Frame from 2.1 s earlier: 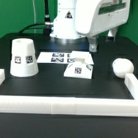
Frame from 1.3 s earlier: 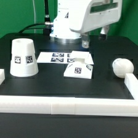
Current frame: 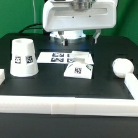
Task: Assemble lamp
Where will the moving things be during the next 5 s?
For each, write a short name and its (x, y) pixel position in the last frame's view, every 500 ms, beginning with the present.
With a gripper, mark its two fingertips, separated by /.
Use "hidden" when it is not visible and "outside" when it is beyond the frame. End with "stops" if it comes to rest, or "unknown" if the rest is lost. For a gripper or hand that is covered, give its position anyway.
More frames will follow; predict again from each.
white lamp base: (79, 66) (79, 66) (79, 66) (79, 66) (79, 66) (79, 66) (80, 67) (89, 73) (105, 83) (115, 90) (118, 92)
gripper: (67, 46)/(90, 44) (68, 45)/(92, 45) (67, 47)/(90, 49) (69, 53)/(92, 54) (68, 56)/(91, 57) (71, 56)/(88, 56) (71, 56)/(88, 56) (79, 61)/(98, 61) (94, 71)/(115, 70) (105, 79)/(128, 78) (108, 80)/(132, 79)

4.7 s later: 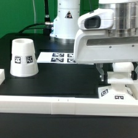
gripper: (107, 80)/(131, 79) (106, 80)/(134, 79) (98, 66)/(126, 66) (109, 57)/(135, 57) (111, 58)/(137, 58) (113, 61)/(137, 59) (114, 58)/outside (112, 60)/(136, 60) (111, 64)/(133, 64) (110, 71)/(133, 71) (112, 71)/(131, 71)

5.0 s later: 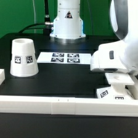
white lamp bulb: hidden hidden (120, 40) (123, 36) (126, 33) (126, 34) (124, 35) (120, 38) (120, 41) (121, 47) (122, 51)
gripper: (112, 71)/(131, 71) (110, 62)/(130, 62) (108, 44)/(130, 43) (109, 46)/(132, 45) (114, 35)/outside (114, 35)/outside (111, 34)/(137, 31) (107, 35)/(134, 34) (107, 38)/(134, 36) (109, 44)/(136, 42) (110, 48)/(136, 47)

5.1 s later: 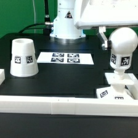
white lamp bulb: (122, 52) (124, 56) (124, 59) (124, 59) (124, 59) (124, 59) (124, 59) (125, 59) (124, 59) stops
gripper: (110, 49)/(136, 47) (112, 53)/(137, 51) (112, 56)/(137, 54) (110, 56)/outside (109, 45)/outside (107, 34)/outside (102, 39)/(133, 36) (114, 44)/outside (112, 51)/outside (113, 54)/(137, 52) (113, 54)/(137, 52)

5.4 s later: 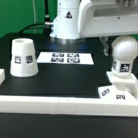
gripper: (112, 54)/outside (110, 53)/(137, 54) (112, 52)/(136, 55) (117, 51)/(132, 58) (120, 51)/(131, 60) (115, 50)/(137, 57) (108, 51)/outside (110, 52)/outside (111, 54)/outside (122, 58)/(137, 49) (124, 57)/(125, 47)

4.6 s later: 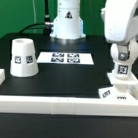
white lamp bulb: (124, 61) (123, 61) (128, 60) (129, 58) (124, 60) (124, 61) stops
gripper: (124, 58)/(136, 49) (123, 57)/(121, 47) (117, 56)/(113, 50) (114, 54)/(114, 53) (106, 54)/(106, 54) (104, 58)/(100, 50) (119, 56)/(110, 47) (129, 61)/(119, 51) (127, 64)/(119, 55) (124, 63)/(120, 55) (115, 62)/(128, 55)

